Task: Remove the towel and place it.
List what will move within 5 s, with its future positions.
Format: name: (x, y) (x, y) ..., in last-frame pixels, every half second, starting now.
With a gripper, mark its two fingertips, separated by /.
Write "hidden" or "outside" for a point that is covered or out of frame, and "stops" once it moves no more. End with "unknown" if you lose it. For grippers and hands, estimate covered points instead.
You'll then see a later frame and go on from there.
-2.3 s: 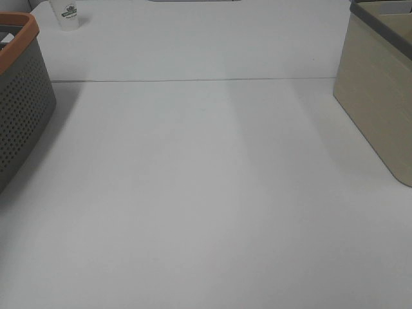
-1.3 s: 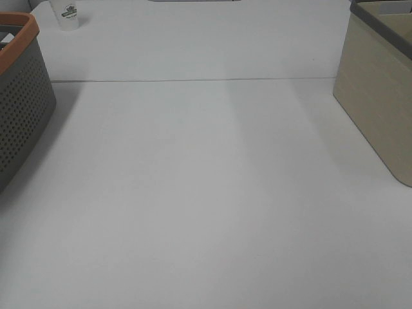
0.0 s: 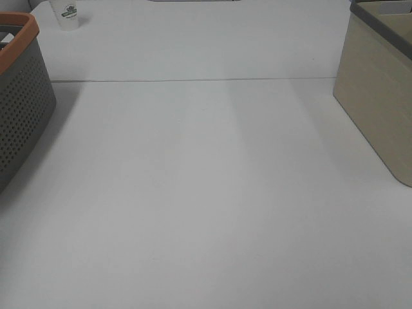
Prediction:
dark grey towel: hidden hidden hidden hidden hidden hidden hidden (40, 30) (98, 50) (156, 70) (183, 81)

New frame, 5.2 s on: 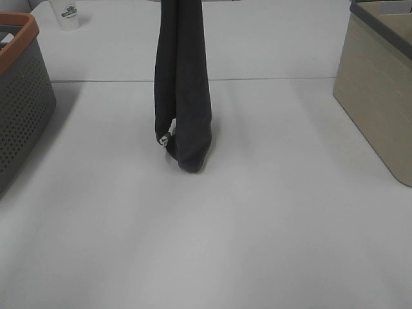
dark grey towel: (183, 81) (171, 80) (172, 80) (167, 80) (166, 80) (178, 78) (180, 77) (179, 76) (179, 76) (177, 75) (168, 71)
right gripper: outside (329, 103)/(330, 98) (244, 122)/(245, 117) (146, 138)/(151, 127) (105, 128)/(119, 113) (107, 124)/(124, 111) (120, 132)/(139, 119) (121, 136)/(144, 121) (123, 144)/(148, 128) (115, 133)/(134, 122) (128, 100)/(130, 95)

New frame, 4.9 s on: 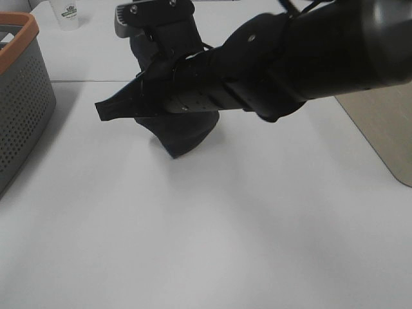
dark grey towel: (173, 74) (156, 62) (202, 50) (201, 62) (189, 54) (178, 39) (196, 81) (201, 122) (202, 142) (204, 149) (204, 151)
left gripper: outside outside outside outside outside outside (114, 50)/(114, 48) (124, 126)/(124, 123) (135, 151)/(135, 148) (145, 153)/(145, 150) (135, 144)/(135, 140)
right gripper: (99, 113)/(100, 108) (208, 64)/(210, 60) (283, 3)/(285, 0) (298, 3)/(298, 1) (292, 1)/(292, 0) outside (283, 60)/(283, 57) (288, 137)/(288, 134) (289, 174)/(289, 171) (290, 187)/(291, 183) (296, 185)/(297, 180)

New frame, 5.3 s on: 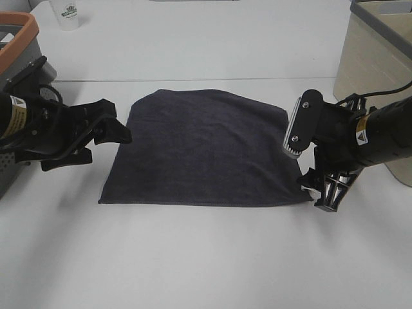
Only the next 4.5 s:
right gripper: (299, 184)/(301, 178) (285, 89)/(286, 84) outside outside outside outside outside outside outside outside

